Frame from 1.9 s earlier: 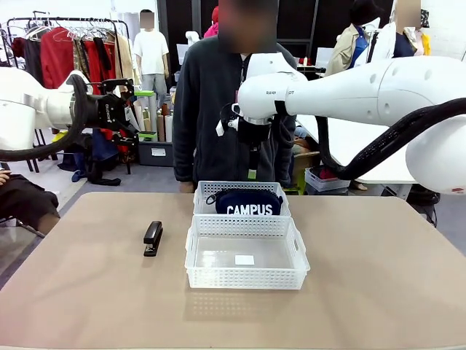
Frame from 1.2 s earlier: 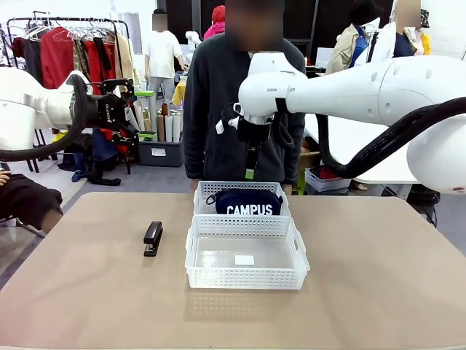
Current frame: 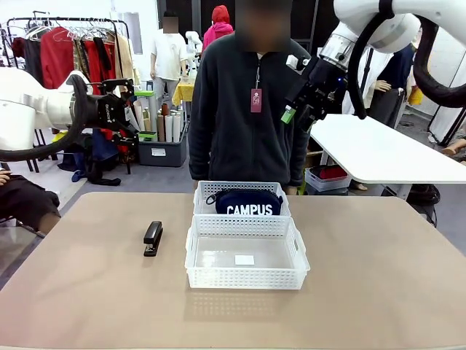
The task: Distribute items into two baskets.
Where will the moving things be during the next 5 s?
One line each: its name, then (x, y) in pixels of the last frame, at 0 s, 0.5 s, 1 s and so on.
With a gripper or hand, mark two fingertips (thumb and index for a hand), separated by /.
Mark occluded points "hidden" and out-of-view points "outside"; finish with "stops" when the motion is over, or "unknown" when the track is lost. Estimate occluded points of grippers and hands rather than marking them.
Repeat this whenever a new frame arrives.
hand on the left: (205, 192)/(200, 199) (205, 193)/(200, 200) (204, 193)/(199, 200) (203, 193)/(199, 200) (202, 193)/(198, 200) (202, 193)/(198, 200) (202, 194)/(197, 201) (200, 194)/(196, 201) (193, 192)/(187, 200) (182, 188)/(173, 199) (170, 184)/(159, 198)
robot's right gripper: (305, 129)/(285, 120) (304, 130)/(284, 121) (326, 130)/(305, 108) (363, 109)/(349, 76) (360, 132)/(356, 98) (357, 131)/(355, 98) (360, 124)/(359, 89) (371, 105)/(377, 67) (367, 110)/(373, 72) stops

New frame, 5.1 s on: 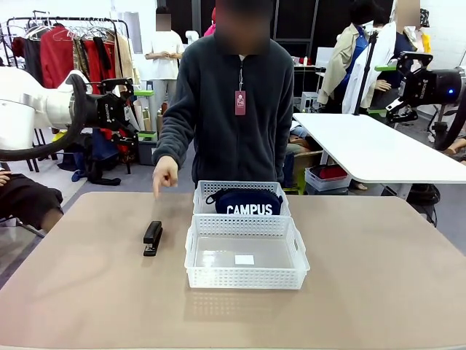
hand on the left: (168, 183)/(157, 198) (170, 184)/(158, 202) (173, 184)/(161, 203) (177, 182)/(165, 201) (176, 182)/(163, 199) (179, 182)/(167, 199) stops
robot's left gripper: (153, 96)/(156, 133) (153, 96)/(156, 133) (153, 96)/(156, 133) (155, 97)/(156, 134) (163, 122)/(146, 152) (159, 157)/(132, 171) (161, 158)/(134, 171) (161, 161)/(133, 173) (161, 192)/(131, 194) (160, 218)/(129, 218) (163, 233)/(133, 232)

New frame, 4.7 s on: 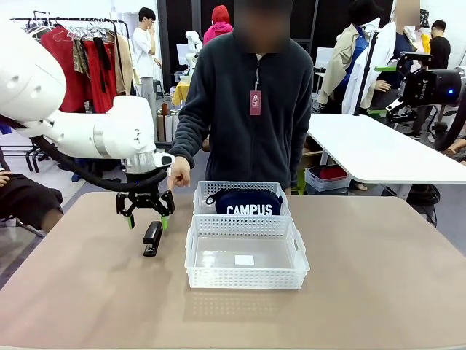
black stapler: (153, 238) (152, 239) (152, 239) (152, 237) (149, 219) (143, 183) (141, 152) (140, 129) stops
hand on the left: (181, 183)/(169, 200) (181, 184)/(168, 201) (180, 184)/(168, 201) (179, 183)/(167, 200) (198, 170)/(193, 178) (199, 186)/(195, 193) (201, 192)/(197, 198) (204, 192)/(200, 199) (203, 193)/(198, 200) (195, 156)/(195, 162) (210, 175)/(209, 189)
robot's left gripper: (163, 226)/(133, 226) (161, 235)/(132, 234) (155, 241)/(139, 240) (153, 240)/(143, 240) (151, 221)/(140, 221) (146, 182)/(134, 183) (144, 143)/(131, 144) (145, 127)/(132, 128) stops

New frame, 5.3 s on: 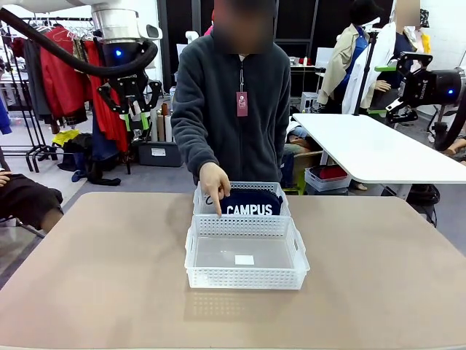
black stapler: (140, 131) (144, 140) (148, 150) (161, 156) (182, 158) (198, 163) (221, 180) (240, 195) (244, 209) (245, 221) (244, 231)
robot's left gripper: (145, 128)/(133, 129) (145, 128)/(133, 129) (145, 133)/(132, 133) (157, 160)/(148, 156) (177, 156)/(172, 152) (178, 158)/(173, 153) (205, 174)/(201, 169) (231, 199)/(230, 193) (233, 214)/(233, 208) (235, 214)/(234, 208) (243, 223)/(243, 217)

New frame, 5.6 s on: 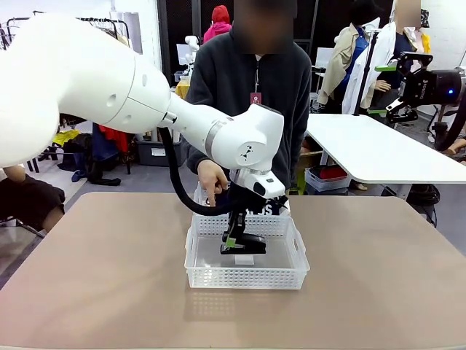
hand on the left: (219, 190)/(213, 211) (217, 192)/(212, 212) (216, 193)/(211, 213) (217, 187)/(212, 203) (219, 178)/(215, 190) (220, 170)/(217, 177) (200, 195)/(196, 201) outside outside outside outside
hand on the right: (283, 198)/(286, 205) (283, 198)/(286, 205) (283, 198)/(286, 205) (284, 199)/(287, 205) (285, 199)/(287, 205) (285, 199)/(288, 206) (287, 200)/(289, 206) (289, 200)/(292, 206) (292, 200)/(295, 206) stops
robot's left gripper: (230, 243)/(230, 236) (228, 248)/(228, 241) (228, 251)/(228, 245) (229, 253)/(229, 239) (231, 249)/(230, 230) (234, 239)/(230, 220) (229, 218)/(224, 199) (228, 214)/(222, 194) (230, 214)/(224, 195) (232, 191)/(224, 177) (207, 150)/(193, 144)

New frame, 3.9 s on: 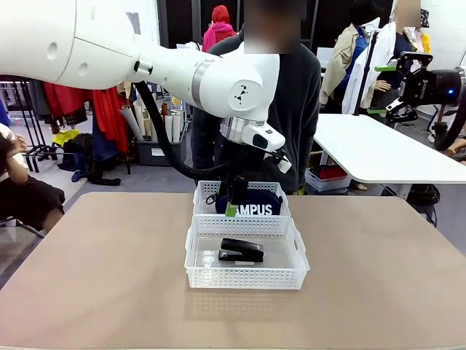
robot's left gripper: (230, 214)/(223, 195) (233, 202)/(226, 186) (212, 155)/(200, 147) (199, 128)/(177, 134) (201, 124)/(178, 133) (203, 108)/(181, 128) (179, 67)/(169, 101) (165, 57)/(162, 93) (157, 56)/(156, 93) (151, 55)/(152, 92) (151, 56)/(152, 92)

